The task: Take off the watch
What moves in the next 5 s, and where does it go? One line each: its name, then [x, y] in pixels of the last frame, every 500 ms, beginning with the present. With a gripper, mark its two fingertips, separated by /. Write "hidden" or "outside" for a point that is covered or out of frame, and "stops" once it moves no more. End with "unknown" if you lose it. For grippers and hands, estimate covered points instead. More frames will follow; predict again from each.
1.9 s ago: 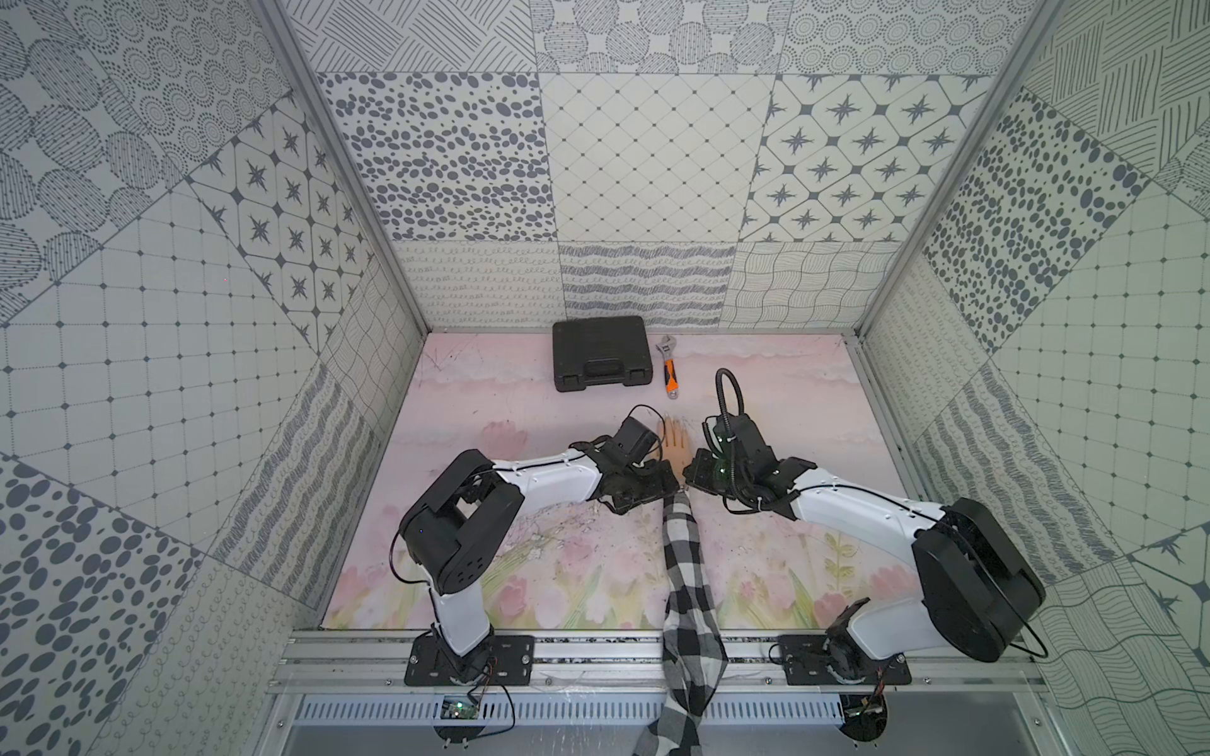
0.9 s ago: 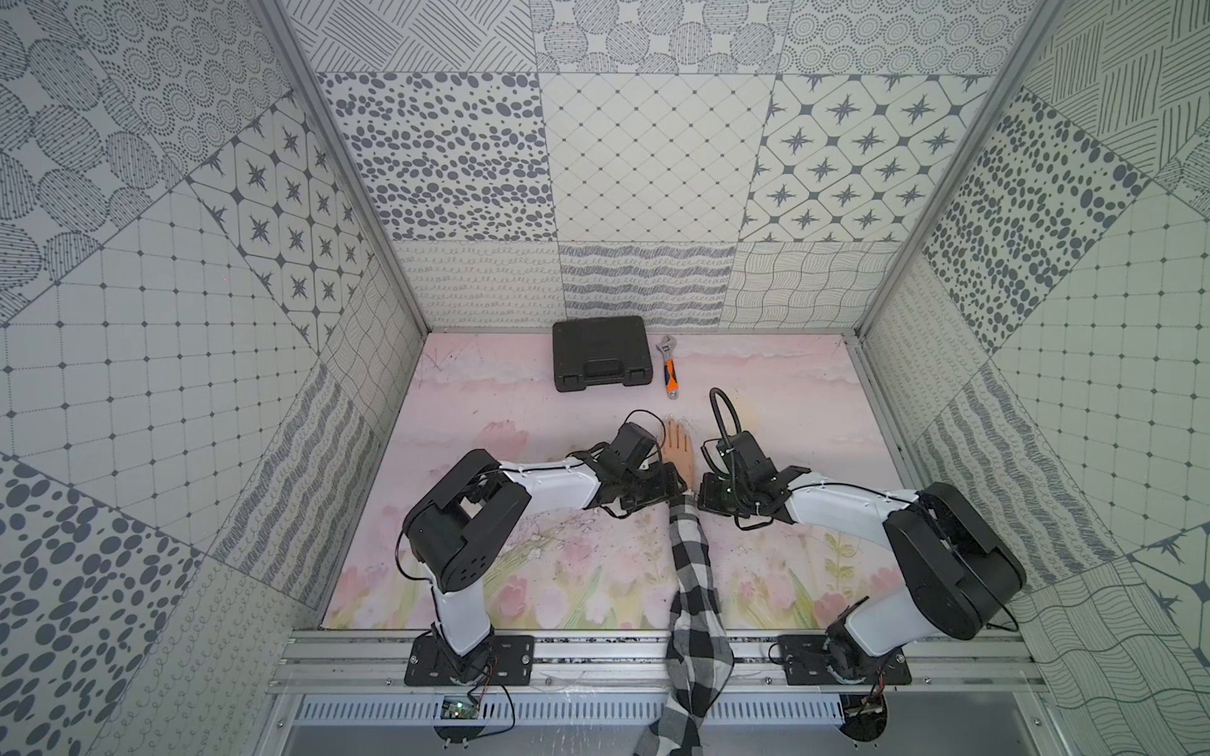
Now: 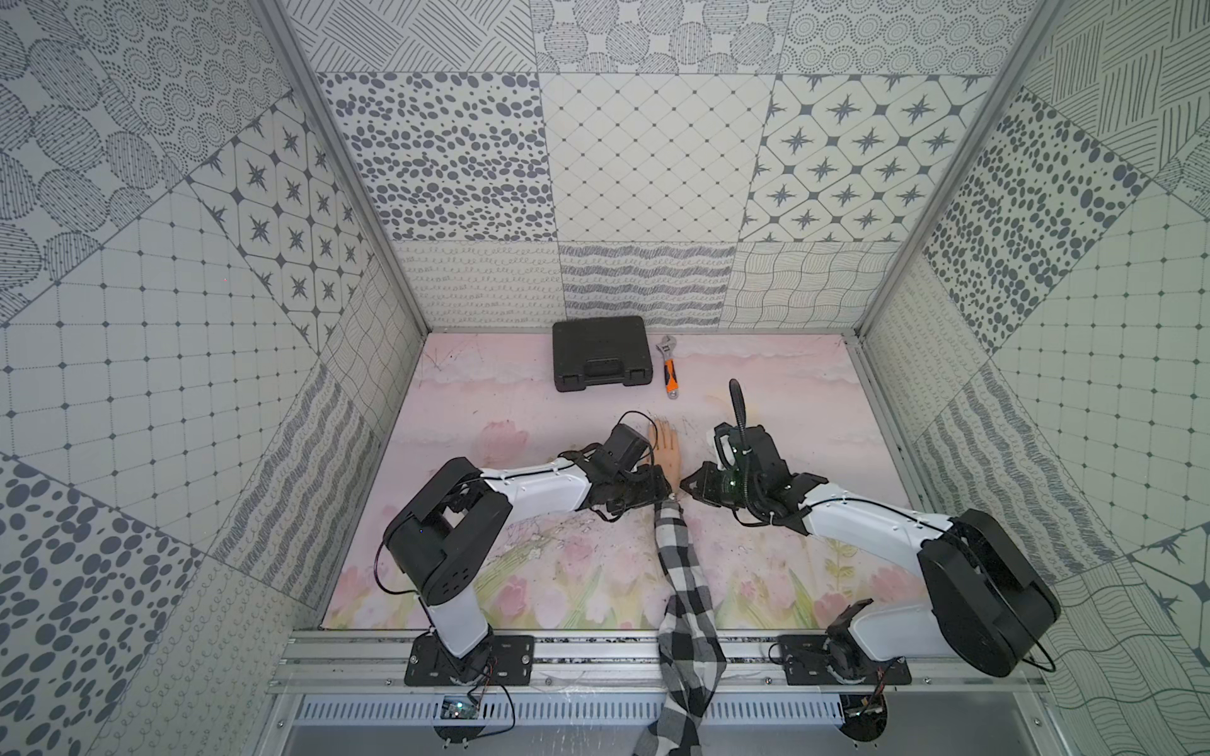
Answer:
robot's left gripper: [636, 502]/[668, 492] [639, 505]/[668, 497] [643, 503]/[671, 496] [644, 499]/[673, 492] [612, 494]/[652, 482] [589, 492]/[632, 479] [585, 501]/[626, 490] [595, 487]/[634, 478] [598, 482]/[637, 473] [608, 494]/[648, 484] [604, 510]/[645, 500]
robot's right gripper: [681, 484]/[682, 484] [685, 496]/[686, 497] [680, 500]/[681, 500] [673, 498]/[674, 498] [669, 495]/[669, 495] [668, 494]/[669, 494] [647, 488]/[648, 488] [635, 504]/[636, 504] [662, 486]/[662, 486] [664, 491]/[665, 491] [669, 476]/[686, 484]

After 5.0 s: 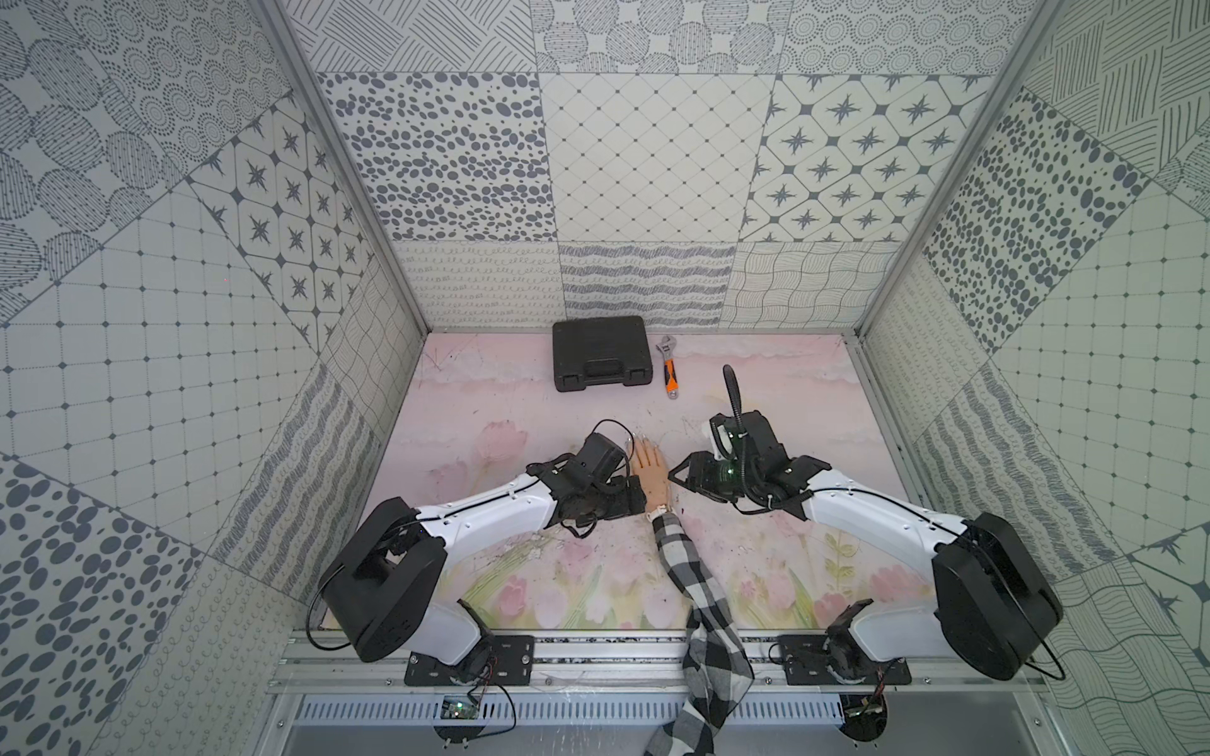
robot's left gripper: [604, 510]/[645, 500] [602, 517]/[642, 507] [604, 499]/[642, 488] [605, 490]/[643, 479] [605, 486]/[643, 475] [590, 486]/[628, 475] stops
robot's right gripper: [669, 476]/[686, 484] [672, 493]/[683, 501] [660, 490]/[668, 497] [647, 483]/[653, 489] [644, 480]/[650, 486] [656, 464]/[662, 471] [666, 478]/[676, 487] [651, 495]/[659, 501] [637, 486]/[643, 491] [659, 476]/[673, 479] [662, 505]/[681, 496]

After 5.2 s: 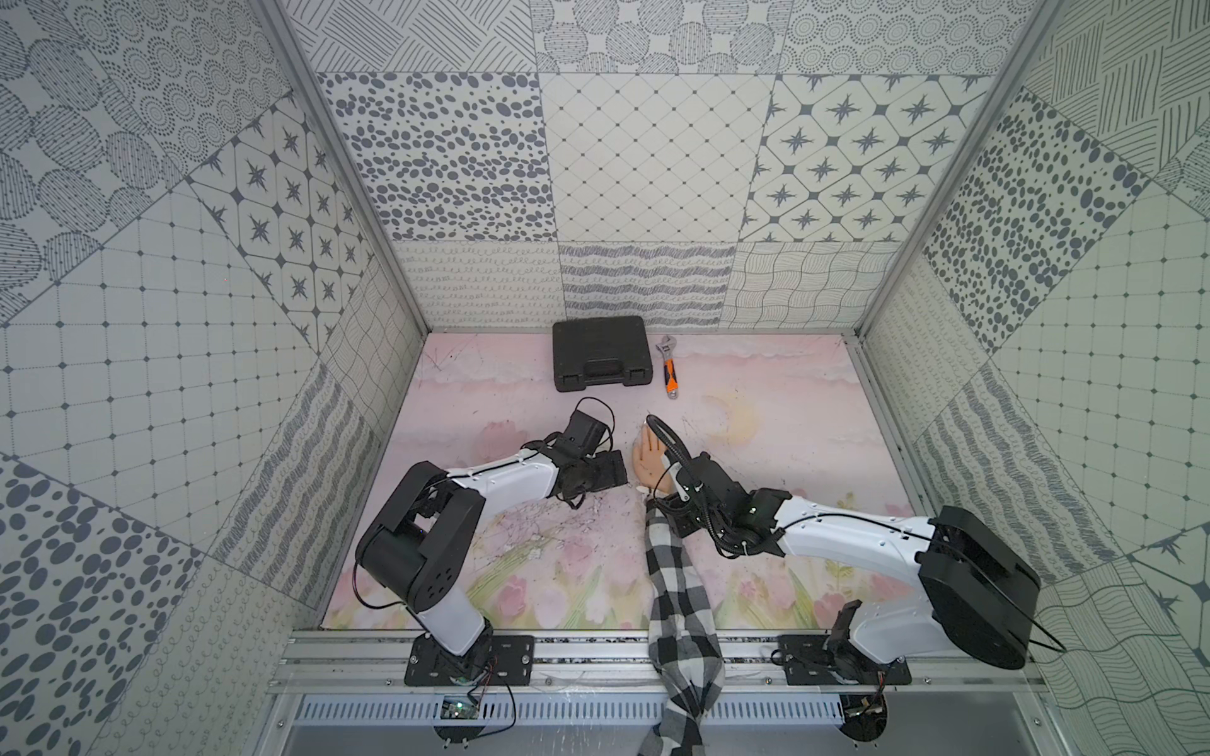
wristwatch with pale strap: [654, 493] [654, 493] [657, 496] [659, 499] [655, 498] [653, 496] [657, 494] [673, 489] [690, 483] [717, 481] [738, 489]
robot's left gripper: [587, 484]/[625, 473] [587, 484]/[625, 473] [588, 483]/[626, 472] [588, 484]/[626, 472] [606, 477]/[643, 462] [623, 489]/[659, 476] [616, 498]/[648, 487] [598, 515]/[636, 502] [588, 510]/[629, 496] stops
robot's right gripper: [659, 506]/[678, 497] [650, 495]/[659, 490] [664, 493]/[665, 493] [664, 492]/[665, 491] [658, 494]/[659, 493] [654, 492]/[655, 491] [661, 487]/[662, 487] [673, 469]/[674, 469] [699, 448]/[700, 448] [741, 442]/[742, 442] [785, 474]/[790, 477]

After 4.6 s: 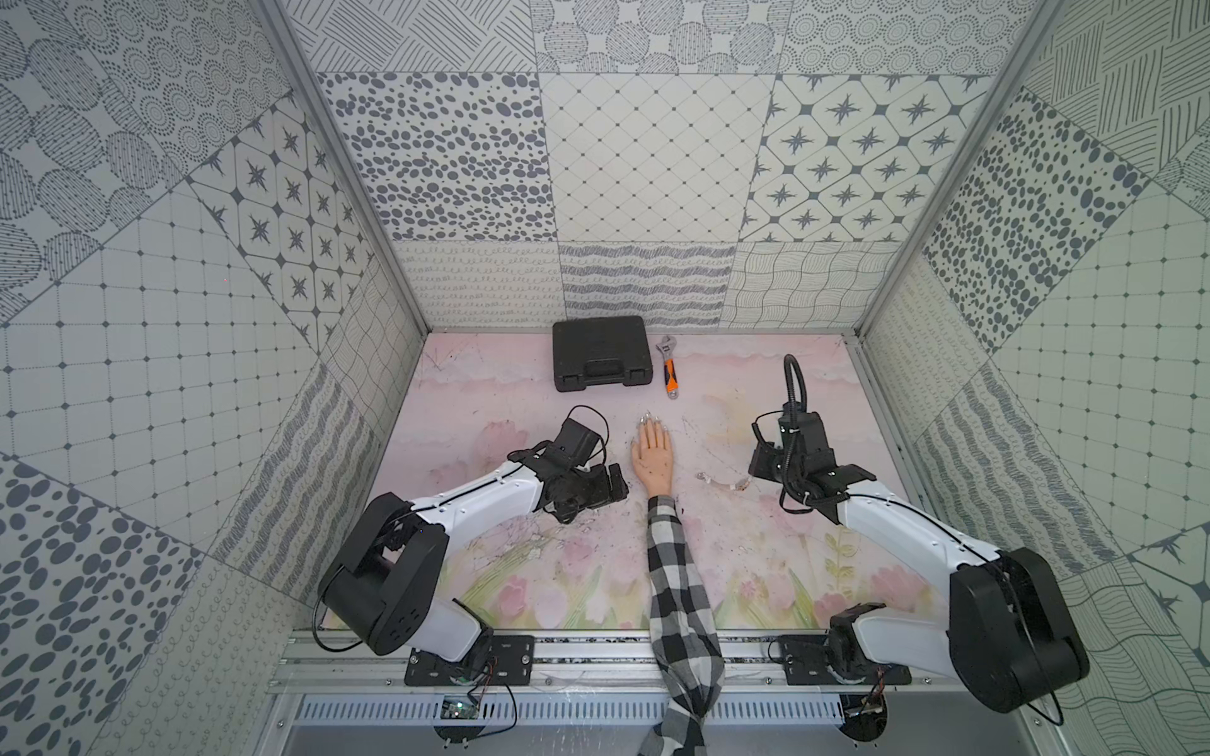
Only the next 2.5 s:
wristwatch with pale strap: [724, 482] [743, 491] stops
robot's left gripper: [586, 505]/[627, 490] [586, 501]/[627, 487] [575, 494]/[617, 478] [506, 451]/[552, 434] [453, 471]/[502, 458] [460, 461]/[506, 453]
robot's right gripper: [758, 453]/[759, 453] [792, 481]/[810, 492] [822, 481]/[858, 520] [794, 411]/[835, 438] [798, 444]/[845, 457] [770, 441]/[813, 443]

